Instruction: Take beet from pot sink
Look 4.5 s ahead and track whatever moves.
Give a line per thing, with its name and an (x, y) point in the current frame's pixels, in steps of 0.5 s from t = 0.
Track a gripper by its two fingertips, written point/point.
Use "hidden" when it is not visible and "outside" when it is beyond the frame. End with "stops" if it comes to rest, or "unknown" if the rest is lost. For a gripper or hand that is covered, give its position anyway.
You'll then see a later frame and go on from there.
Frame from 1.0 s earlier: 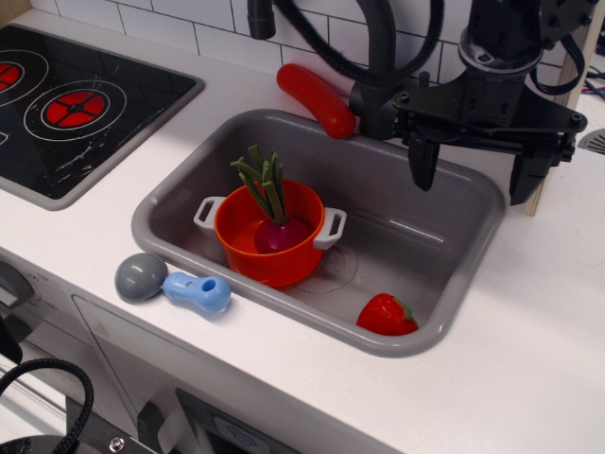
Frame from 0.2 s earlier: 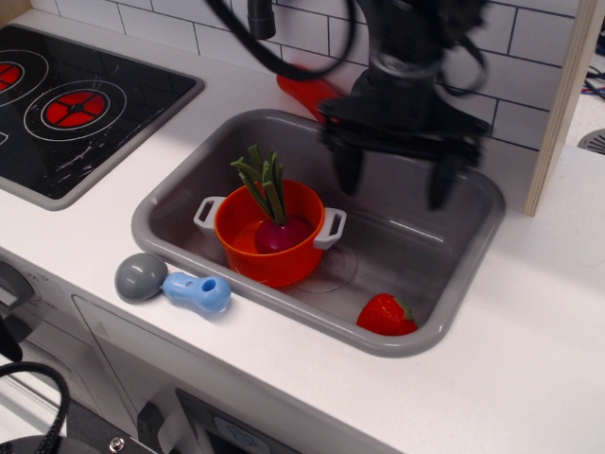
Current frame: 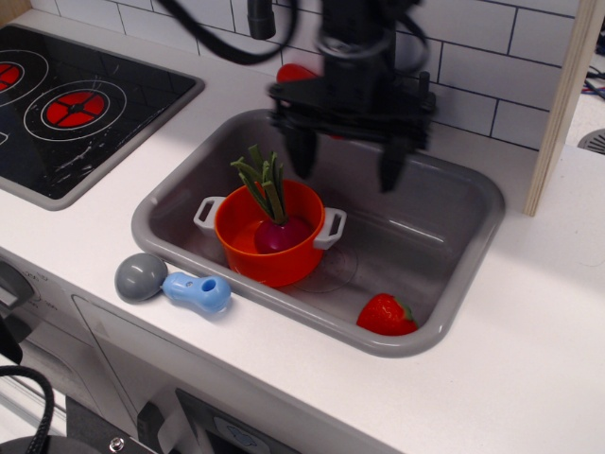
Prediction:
purple beet with green stalks: (273, 206) (273, 206) (273, 206) (274, 208) (276, 210) (291, 178) (349, 183) (397, 219) (410, 236) (410, 236)
black robot gripper: (303, 177)/(387, 191) (228, 148)/(307, 157) (228, 174)/(303, 180) (242, 181)/(293, 184) (260, 179)/(273, 180) (273, 135)/(288, 137) (329, 133)/(346, 136) (388, 180)/(403, 182) (407, 192)/(444, 190) (399, 169)/(480, 163)

